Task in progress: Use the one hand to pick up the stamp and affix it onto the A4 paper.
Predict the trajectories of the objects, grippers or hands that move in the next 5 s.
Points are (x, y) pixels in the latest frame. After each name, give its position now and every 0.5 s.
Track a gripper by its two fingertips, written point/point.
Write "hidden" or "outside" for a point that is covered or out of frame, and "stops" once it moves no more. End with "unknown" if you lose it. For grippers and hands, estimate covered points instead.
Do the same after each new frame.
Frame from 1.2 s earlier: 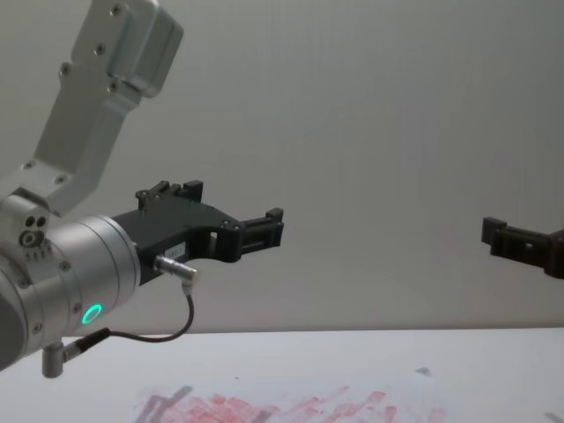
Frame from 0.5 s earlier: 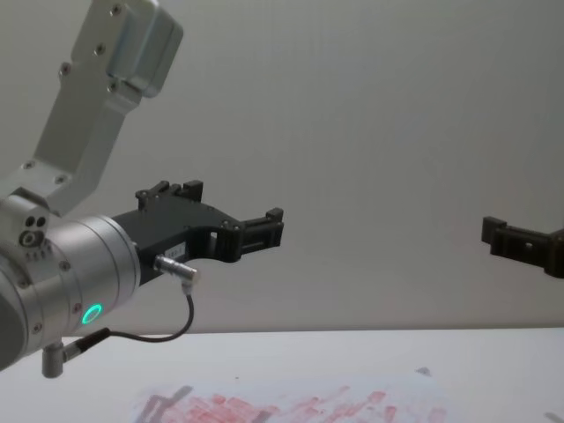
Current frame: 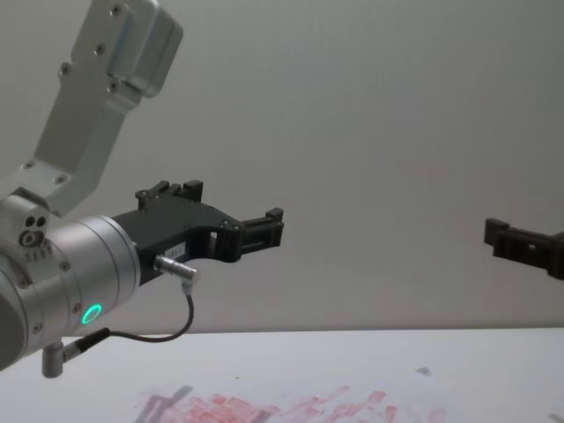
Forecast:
wooden block stamp: hidden hidden hidden hidden hidden hidden hidden hidden (553, 362) (470, 362) (441, 403)
right gripper: (491, 229)/(562, 204) outside outside outside outside outside outside outside (550, 371)/(562, 362) (465, 370)/(492, 361) (437, 406)/(465, 403)

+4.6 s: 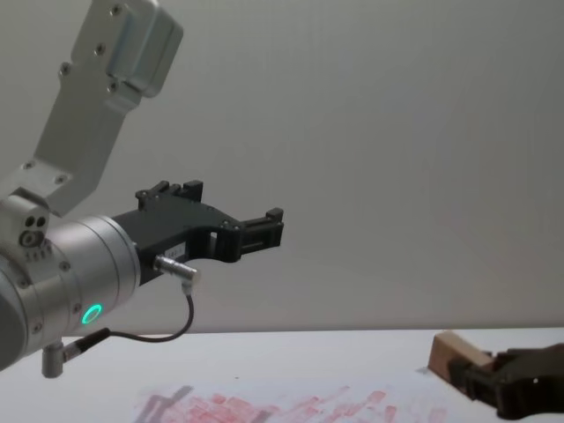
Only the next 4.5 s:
wooden block stamp: (459, 362) (438, 409) (425, 420) (434, 356) (533, 344) hidden hidden hidden hidden hidden
right gripper: (454, 370)/(483, 361) (434, 412)/(463, 409) (420, 421)/(449, 420) (427, 360)/(456, 353) (532, 351)/(540, 343) outside outside outside outside outside

